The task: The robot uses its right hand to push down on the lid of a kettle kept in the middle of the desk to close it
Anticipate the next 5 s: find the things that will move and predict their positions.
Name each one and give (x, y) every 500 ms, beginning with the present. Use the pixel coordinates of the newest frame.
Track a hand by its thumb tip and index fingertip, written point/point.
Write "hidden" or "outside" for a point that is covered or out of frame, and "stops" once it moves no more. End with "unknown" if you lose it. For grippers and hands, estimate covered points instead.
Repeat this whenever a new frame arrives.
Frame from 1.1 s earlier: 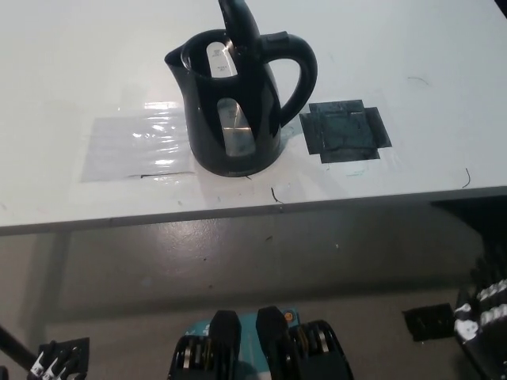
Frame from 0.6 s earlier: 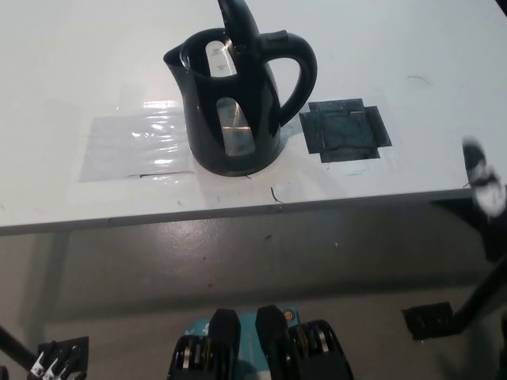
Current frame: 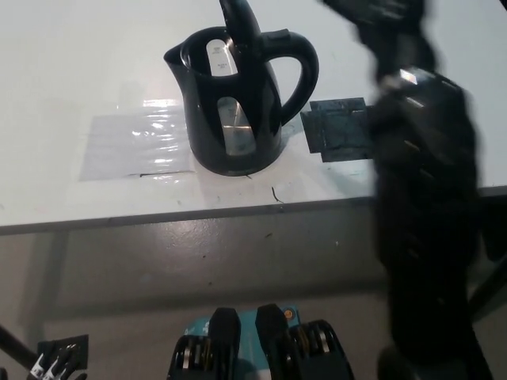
black kettle lid: (239, 18) (239, 18) (237, 20) (220, 32) (214, 42) (215, 44) (218, 46) (219, 47) (219, 47) (215, 48) (208, 51)
left robot hand: (2, 369)/(53, 344) (0, 375)/(55, 345) (0, 378)/(57, 348) (3, 378)/(61, 349) (14, 371)/(69, 342) (22, 364)/(80, 332) (21, 360)/(77, 330) (17, 373)/(74, 340) (17, 371)/(73, 342) (13, 369)/(70, 340) (3, 369)/(61, 337)
right robot hand: (302, 0)/(372, 0) (163, 0)/(228, 0) (167, 1)/(220, 0) (163, 5)/(224, 0) (162, 0)/(219, 0) (141, 5)/(197, 0) (139, 20)/(192, 0) (152, 23)/(207, 0) (223, 51)/(278, 9) (350, 139)/(392, 74) (434, 220)/(472, 165)

